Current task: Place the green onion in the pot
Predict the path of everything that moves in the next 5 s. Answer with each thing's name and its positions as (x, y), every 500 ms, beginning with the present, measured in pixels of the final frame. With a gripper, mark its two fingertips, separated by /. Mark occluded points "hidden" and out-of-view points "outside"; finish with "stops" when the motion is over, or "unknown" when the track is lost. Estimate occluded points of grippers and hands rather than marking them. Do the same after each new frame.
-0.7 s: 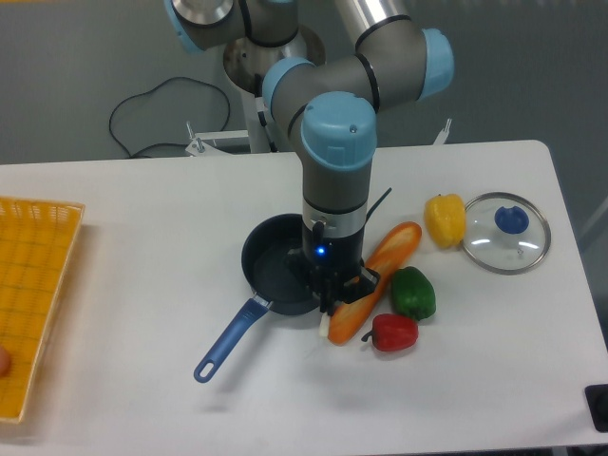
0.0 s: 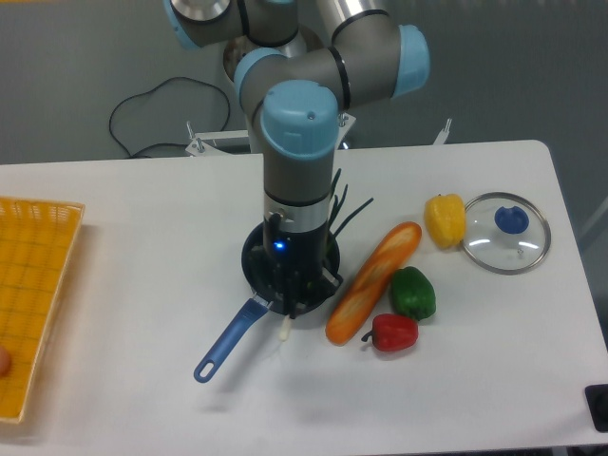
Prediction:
green onion: (315, 258) (271, 268) (246, 276) (240, 283) (247, 284) (253, 287) (260, 290) (264, 291) (266, 293) (267, 294) (263, 299)
gripper: (298, 314)/(293, 312) (235, 326)/(230, 324) (188, 327)/(184, 323) (183, 333)/(179, 328) (192, 329)/(188, 325) (204, 330)/(201, 326) (215, 330)/(212, 326) (221, 332)/(217, 327) (224, 333)/(220, 328) (227, 335)/(223, 330) (236, 343)/(221, 322)

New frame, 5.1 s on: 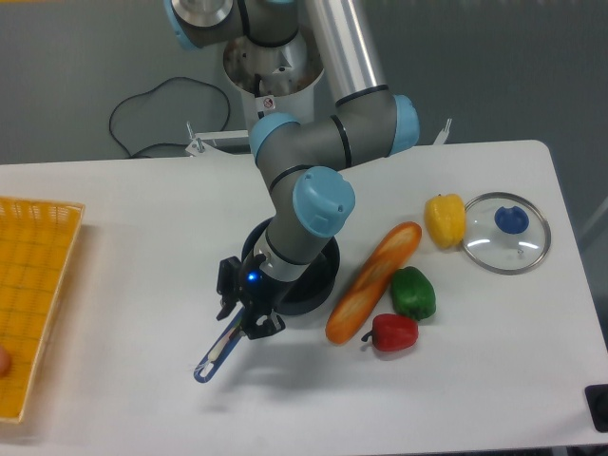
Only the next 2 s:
gripper: (237, 343)/(221, 321) (250, 350)/(218, 305) (250, 324)/(217, 281) (279, 290)/(240, 253) (342, 273)/(304, 239)

